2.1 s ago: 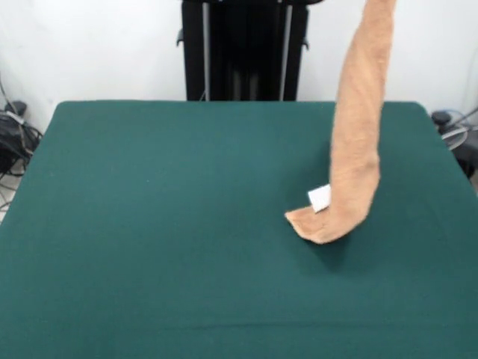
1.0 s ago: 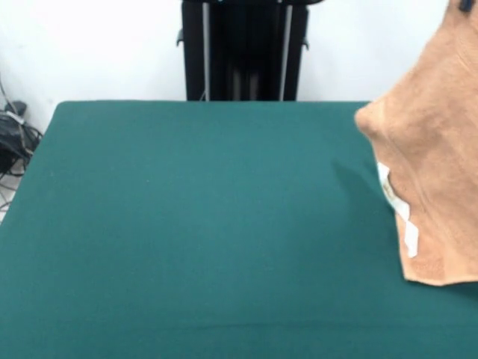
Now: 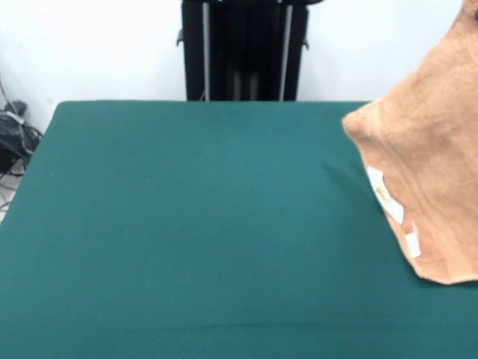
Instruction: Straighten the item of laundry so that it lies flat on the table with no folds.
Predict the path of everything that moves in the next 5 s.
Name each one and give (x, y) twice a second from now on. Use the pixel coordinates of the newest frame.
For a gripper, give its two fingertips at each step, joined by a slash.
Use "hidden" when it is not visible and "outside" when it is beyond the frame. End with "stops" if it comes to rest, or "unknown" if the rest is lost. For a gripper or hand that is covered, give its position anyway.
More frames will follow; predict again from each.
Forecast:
orange towel: (444, 154) (446, 124) (453, 73) (451, 51) (450, 45) (450, 47) (453, 58) (449, 77) (435, 102) (423, 115) (422, 128)
gripper: outside outside outside outside outside outside outside outside outside (458, 1)/(458, 1) (432, 49)/(432, 49)

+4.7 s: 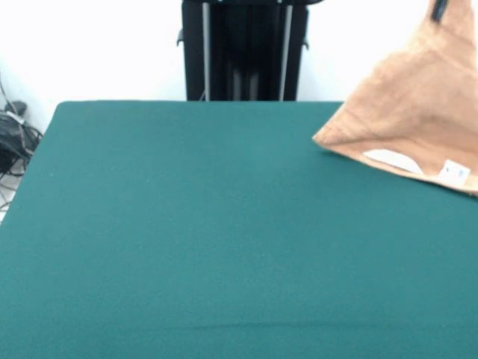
orange towel: (419, 117) (422, 132) (420, 133) (416, 127) (411, 120) (407, 114) (402, 112) (399, 109) (395, 109) (383, 110) (379, 108)
gripper: (443, 22)/(443, 22) (428, 64)/(428, 64) (414, 77)/(414, 77) (398, 62)/(398, 62) (390, 40)/(390, 40) (391, 25)/(391, 25) (395, 11)/(395, 11) (405, 6)/(405, 6) (402, 3)/(402, 3) outside outside

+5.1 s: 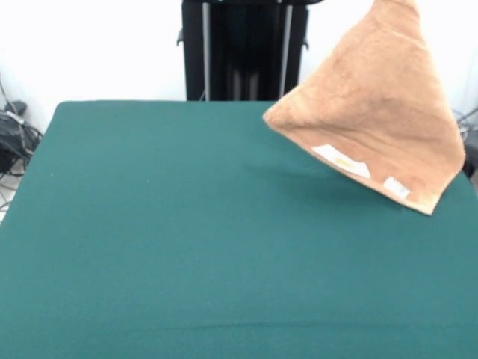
orange towel: (380, 107) (387, 105) (385, 117) (383, 129) (382, 135) (380, 137) (378, 136) (375, 135) (372, 135) stops
gripper: outside outside (406, 2)/(406, 2) (400, 29)/(400, 29) (397, 45)/(397, 45) (383, 57)/(383, 57) (360, 62)/(360, 62) (336, 63)/(336, 63) (323, 66)/(323, 66) (314, 68)/(314, 68) (311, 70)/(311, 70)

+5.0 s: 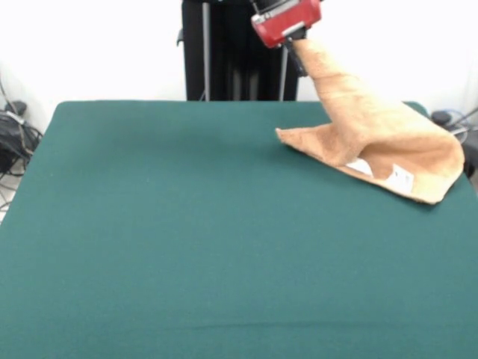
orange towel: (370, 135) (362, 130) (358, 129) (358, 131) (361, 138) (362, 144) (363, 148) stops
gripper: (311, 70)/(311, 70) (300, 65)/(300, 65) (304, 61)/(304, 61) (310, 68)/(310, 68) (321, 78)/(321, 78) (327, 93)/(327, 93) (321, 114)/(321, 114) (315, 136)/(315, 136) (314, 150)/(314, 150) stops

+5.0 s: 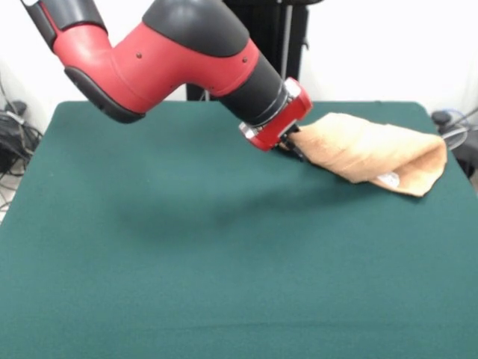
gripper: (313, 152)/(313, 152) (315, 148)/(315, 148) (310, 164)/(310, 164) (314, 166)/(314, 166) (317, 163)/(317, 163) (337, 169)/(337, 169) (359, 163)/(344, 182) (354, 164)/(338, 184) (348, 166)/(331, 185) (350, 165)/(333, 184) (345, 161)/(328, 180)

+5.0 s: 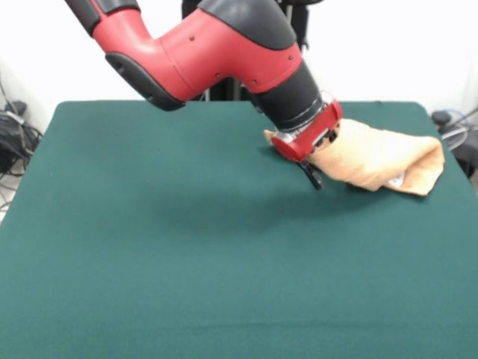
gripper: (345, 162)/(329, 181) (332, 156)/(316, 173) (316, 157)/(300, 174) (306, 155)/(290, 171) (298, 145)/(282, 161) (287, 140)/(271, 156) (286, 135)/(270, 152) (300, 134)/(284, 152) (311, 136)/(295, 154) (313, 136)/(297, 154) (316, 136)/(300, 153)

